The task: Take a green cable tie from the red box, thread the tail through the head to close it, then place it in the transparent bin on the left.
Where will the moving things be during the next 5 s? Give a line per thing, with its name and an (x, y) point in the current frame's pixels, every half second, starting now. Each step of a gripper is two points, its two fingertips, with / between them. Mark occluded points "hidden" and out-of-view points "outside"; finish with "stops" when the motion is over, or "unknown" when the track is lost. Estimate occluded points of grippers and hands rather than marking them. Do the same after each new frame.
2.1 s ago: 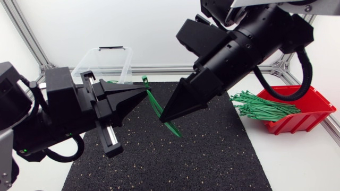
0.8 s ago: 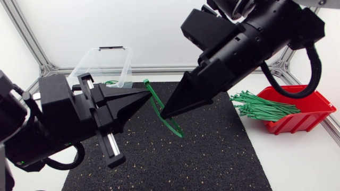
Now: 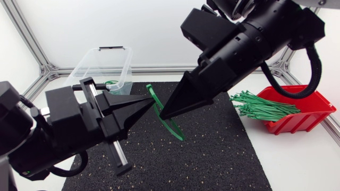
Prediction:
green cable tie: (164, 113) (162, 111) (160, 109) (158, 106) (156, 105) (157, 108) (156, 108) (157, 110) (158, 111) stops
robot's left gripper: (157, 100)/(157, 100) (154, 95)/(154, 95) (155, 92)/(155, 92) (146, 87)/(146, 88) (147, 88)/(147, 88) (150, 90)/(150, 91) (147, 89)/(148, 90) (149, 93)/(149, 93) (152, 96)/(152, 96) (152, 99)/(152, 99) (148, 96)/(149, 96)
robot's right gripper: (158, 120)/(158, 120) (156, 120)/(156, 120) (151, 124)/(151, 124) (156, 116)/(156, 116) (153, 119)/(153, 119) (152, 121)/(152, 121) (152, 121)/(152, 121) (153, 120)/(153, 120) (153, 120)/(153, 120) stops

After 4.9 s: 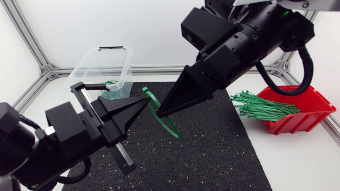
green cable tie: (161, 112) (158, 112) (154, 112) (154, 112) (155, 113) (157, 114) (158, 116) (159, 117) (161, 118) (161, 120) (158, 119)
robot's left gripper: (151, 98)/(151, 99) (146, 93)/(146, 93) (145, 93)/(145, 93) (143, 92)/(143, 92) (147, 96)/(147, 96) (148, 98)/(148, 98) (150, 102)/(150, 102) (154, 103)/(154, 103) (156, 103)/(156, 103) (155, 103)/(156, 103) (154, 101)/(154, 101)
robot's right gripper: (155, 118)/(155, 118) (154, 123)/(154, 123) (150, 132)/(150, 132) (152, 128)/(152, 128) (152, 127)/(152, 127) (154, 127)/(154, 127) (155, 125)/(155, 125) (154, 126)/(154, 126) (153, 127)/(153, 127) (153, 130)/(153, 130) (151, 131)/(151, 131)

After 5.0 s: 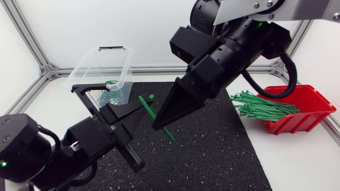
green cable tie: (158, 119) (159, 112) (158, 114) (157, 112) (157, 112) (157, 113) (158, 114) (159, 115) (159, 116) (160, 114) (162, 111)
robot's left gripper: (154, 101)/(154, 101) (148, 95)/(148, 95) (147, 94)/(147, 94) (146, 95)/(146, 95) (149, 97)/(149, 98) (149, 101)/(149, 101) (154, 104)/(154, 105) (156, 108)/(156, 108) (157, 110)/(157, 110) (154, 108)/(154, 108) (151, 107)/(151, 107)
robot's right gripper: (151, 131)/(151, 131) (158, 125)/(158, 125) (154, 130)/(154, 130) (155, 123)/(155, 123) (153, 122)/(153, 122) (152, 121)/(152, 121) (152, 115)/(152, 115) (151, 117)/(151, 117) (150, 118)/(150, 118) (142, 110)/(142, 110) (142, 102)/(142, 102)

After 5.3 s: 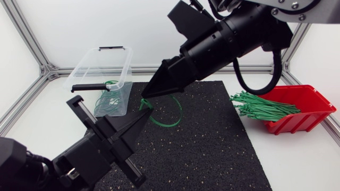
green cable tie: (163, 110) (161, 120) (163, 123) (163, 124) (160, 126) (157, 124) (160, 125) (162, 126) (166, 129) (161, 125) (131, 90)
robot's left gripper: (154, 110)/(154, 110) (156, 111)/(156, 111) (159, 115)/(159, 115) (159, 115)/(159, 115) (158, 114)/(158, 114) (155, 113)/(155, 113) (155, 113)/(155, 113) (155, 114)/(155, 114) (168, 127)/(168, 127) (166, 127)/(166, 127) (131, 93)/(131, 93)
robot's right gripper: (140, 97)/(145, 93) (140, 109)/(152, 99) (145, 110)/(157, 95) (143, 104)/(150, 96) (144, 104)/(146, 102) (143, 102)/(146, 99) (144, 108)/(150, 100) (146, 109)/(146, 108) (144, 111)/(144, 111) (136, 107)/(138, 104) (158, 93)/(173, 79)

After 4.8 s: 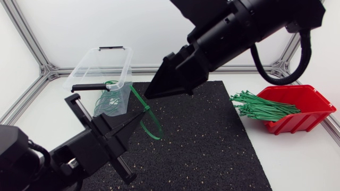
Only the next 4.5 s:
green cable tie: (149, 117) (105, 49) (99, 48) (108, 96) stops
robot's left gripper: (146, 112)/(146, 112) (100, 44)/(100, 44) (95, 45)/(95, 45) (87, 48)/(104, 59) (71, 42)/(95, 53) (52, 49)/(80, 60) (39, 63)/(70, 74) (30, 79)/(63, 88) (27, 96)/(62, 100) (38, 116)/(69, 118)
robot's right gripper: (142, 99)/(156, 85) (179, 89)/(194, 75) (191, 89)/(205, 75) (203, 83)/(218, 70) (230, 75)/(247, 66) (257, 75)/(278, 67) (271, 83)/(298, 71) (274, 91)/(305, 83) (276, 97)/(310, 89) (269, 110)/(302, 107)

